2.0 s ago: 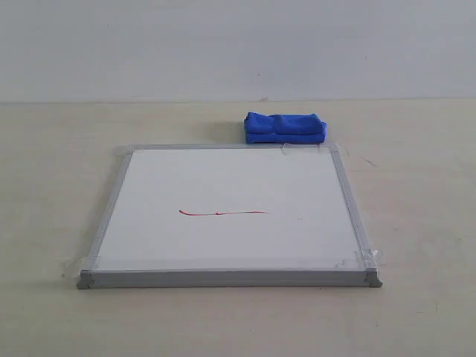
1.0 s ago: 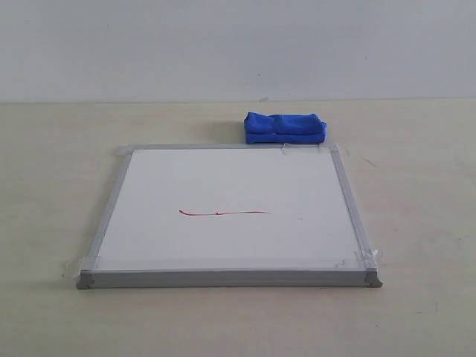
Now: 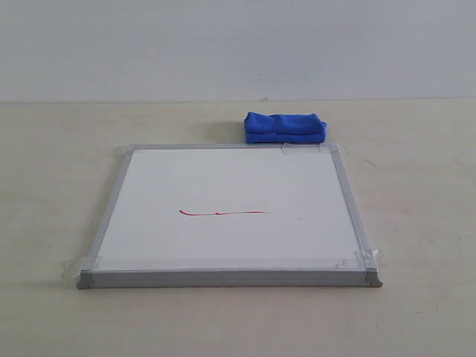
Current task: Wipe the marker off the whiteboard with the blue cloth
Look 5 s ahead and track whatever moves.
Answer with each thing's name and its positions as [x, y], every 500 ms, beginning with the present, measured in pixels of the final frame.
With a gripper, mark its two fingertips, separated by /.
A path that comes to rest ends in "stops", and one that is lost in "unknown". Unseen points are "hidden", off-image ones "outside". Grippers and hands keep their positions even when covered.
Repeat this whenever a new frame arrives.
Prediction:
blue cloth: [285, 128] [285, 128] [285, 128] [285, 128] [285, 128] [285, 128] [291, 114] [297, 100] [299, 101] [288, 165] [261, 205]
robot's right gripper: outside [387, 0]/outside [278, 85]/[300, 71] [267, 126]/[283, 109] [268, 140]/[281, 121] [268, 137]/[277, 124] [272, 125]/[273, 123] [275, 75]/[276, 74] [289, 88]/[291, 86] [266, 178]/[268, 176] [255, 214]/[257, 212]

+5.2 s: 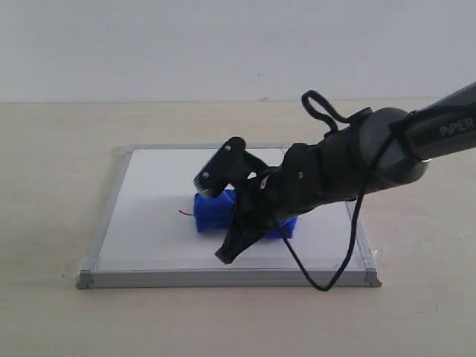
blue cloth: [245, 214] [259, 181] [218, 220] [274, 178] [250, 193] [190, 224] [201, 201] [217, 180] [208, 184] [184, 204] [225, 172]
robot's right gripper: [226, 226]/[228, 223] [241, 187]/[243, 186] [198, 231]/[199, 229] [259, 191]/[261, 190] [259, 186]/[261, 184] [160, 246]/[162, 244] [211, 181]/[213, 179] [134, 239]/[136, 237] [201, 181]/[203, 180] [143, 228]/[145, 225] [183, 198]/[185, 196]

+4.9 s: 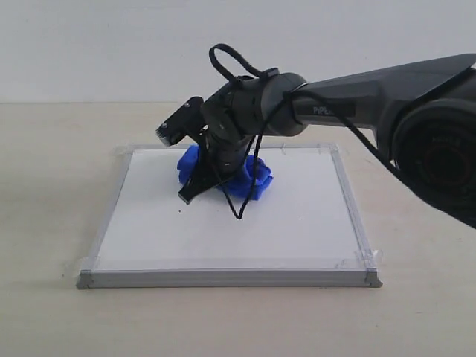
blue cloth: [225, 173] [227, 169] [208, 178] [201, 186] [245, 173] [353, 159] [408, 202] [390, 202] [392, 198] [382, 199] [382, 197]
robot's right gripper: [203, 184]/[204, 182] [203, 178]/[204, 176] [165, 205]/[167, 203] [144, 230]/[145, 228] [195, 155]/[197, 154] [364, 148]/[367, 147] [382, 194]/[385, 194] [366, 193]/[369, 193] [367, 185]/[369, 185] [355, 195]/[358, 195] [342, 195]/[403, 191]

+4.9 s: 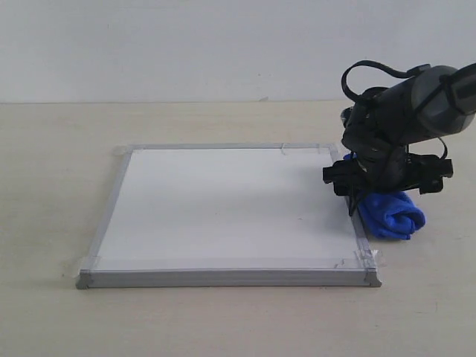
robot's right gripper: [342, 196]/[403, 193] [346, 136]/[388, 128] [386, 183]/[386, 183] [396, 220]/[397, 220] [393, 160]/[395, 160] [422, 208]/[423, 208] [446, 207]/[447, 207] outside outside outside outside

